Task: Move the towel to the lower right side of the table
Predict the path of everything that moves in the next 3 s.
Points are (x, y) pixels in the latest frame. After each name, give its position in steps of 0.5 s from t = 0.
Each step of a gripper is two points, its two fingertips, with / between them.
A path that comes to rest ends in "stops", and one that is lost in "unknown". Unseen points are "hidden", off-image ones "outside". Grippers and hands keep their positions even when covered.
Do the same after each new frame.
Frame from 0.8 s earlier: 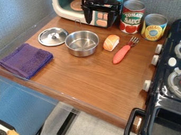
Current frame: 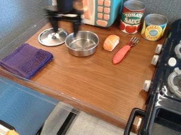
purple towel: (27, 60) (27, 60) (27, 61) (31, 64) (55, 75) (75, 80) (96, 86)
black robot gripper: (56, 32)/(75, 36) (18, 45)/(35, 50) (9, 58)/(24, 64) (14, 61)/(29, 68) (36, 73)/(54, 81) (57, 79)/(76, 87) (77, 84)/(98, 93)

